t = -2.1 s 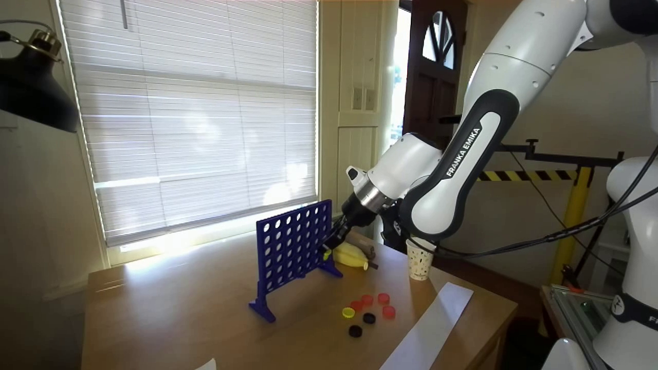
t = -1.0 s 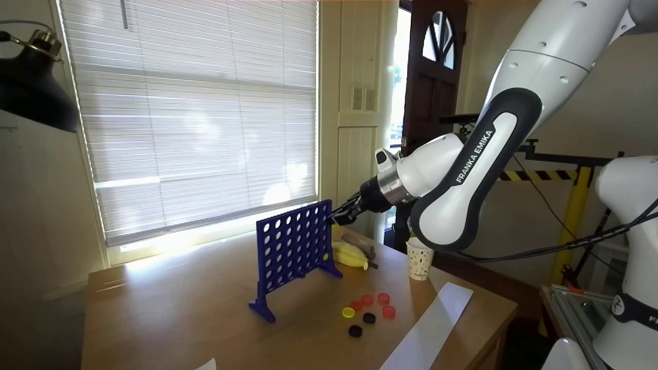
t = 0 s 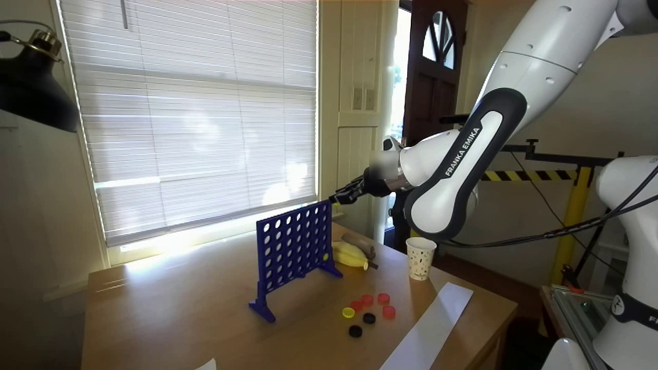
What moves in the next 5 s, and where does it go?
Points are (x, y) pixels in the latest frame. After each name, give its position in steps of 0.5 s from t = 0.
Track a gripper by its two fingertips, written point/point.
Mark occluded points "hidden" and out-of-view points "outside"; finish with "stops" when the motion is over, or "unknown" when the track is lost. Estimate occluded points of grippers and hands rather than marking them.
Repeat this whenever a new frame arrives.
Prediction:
yellow disc: (335, 202) (332, 199) (329, 195) (330, 195) (327, 194) (324, 195) (321, 196) (317, 197) (315, 199) stops
gripper: (336, 194)/(330, 199) (329, 188)/(324, 192) (330, 188)/(324, 193) (331, 188)/(326, 193) (328, 187)/(322, 192) (326, 188)/(320, 192) (321, 189)/(315, 193) (317, 190)/(311, 195) (315, 192)/(309, 197) stops

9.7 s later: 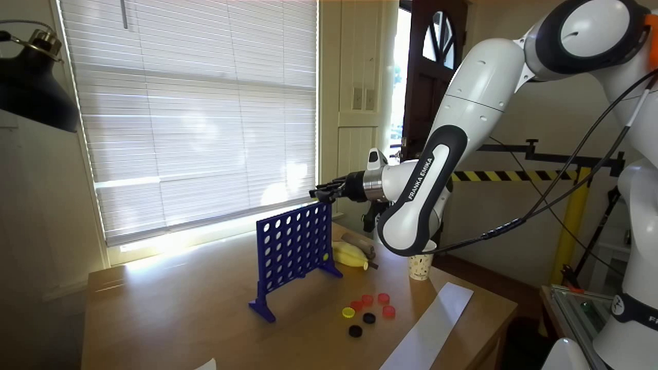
yellow disc: (316, 198) (316, 199) (317, 200) (317, 201) (316, 202) (315, 202) (313, 202) (294, 217) (256, 250) stops

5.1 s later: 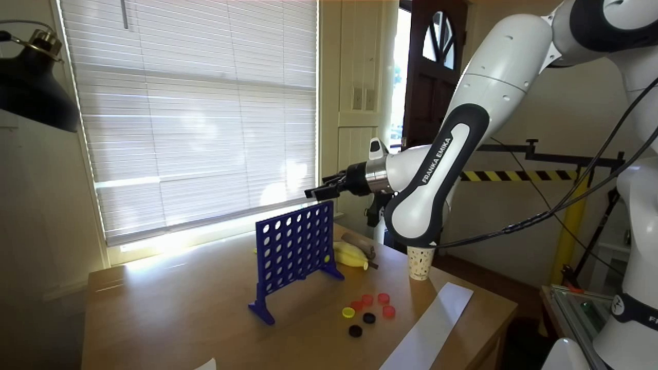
gripper: (322, 182)/(306, 194) (324, 197)/(311, 209) (333, 239)/(327, 254) (356, 270)/(354, 286) (360, 281)/(358, 298) (359, 274)/(358, 290) (352, 274)/(350, 290) (347, 281)/(345, 299) (348, 284)/(346, 304) (348, 291)/(347, 313) (347, 298)/(346, 316)

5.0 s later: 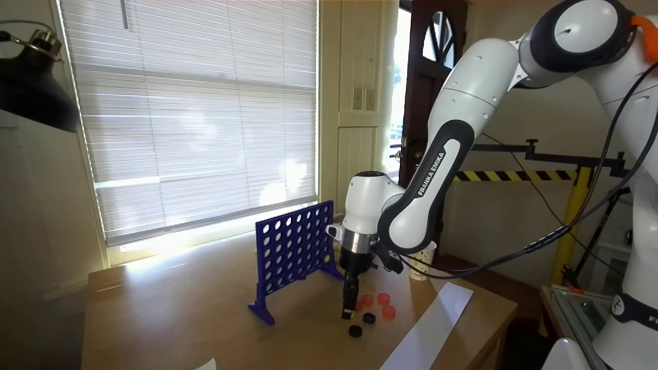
yellow disc: (349, 312) (347, 315) (347, 316) (347, 316) (347, 317) (346, 317) (342, 312) (329, 285) (322, 252) (320, 236) (318, 228)
gripper: (347, 298)/(346, 316) (345, 307)/(345, 314) (344, 309)/(344, 311) (344, 302)/(343, 316) (346, 299)/(345, 321) (344, 308)/(344, 321) (342, 310)/(341, 318) (324, 279)/(322, 287) (317, 245)/(315, 253) (316, 227)/(314, 235) (316, 220)/(313, 228)

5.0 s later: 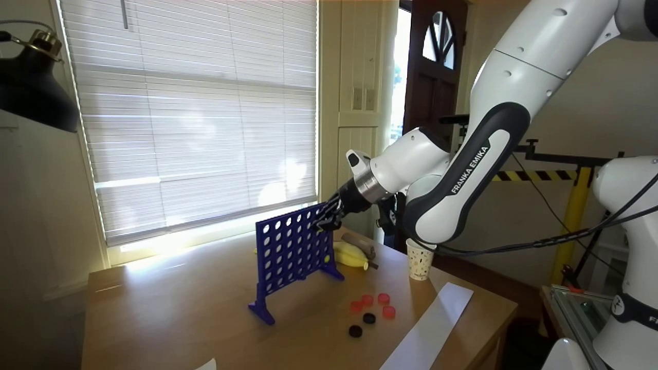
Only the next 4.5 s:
yellow disc: (318, 228) (321, 217) (325, 208) (328, 203) (327, 198) (325, 196) (323, 196) (321, 197) stops
gripper: (316, 220)/(313, 228) (320, 208)/(316, 216) (325, 198)/(320, 205) (329, 194)/(323, 199) (329, 191)/(323, 195) (326, 187)/(320, 191) (325, 187)/(319, 191) (322, 189)/(316, 193) stops

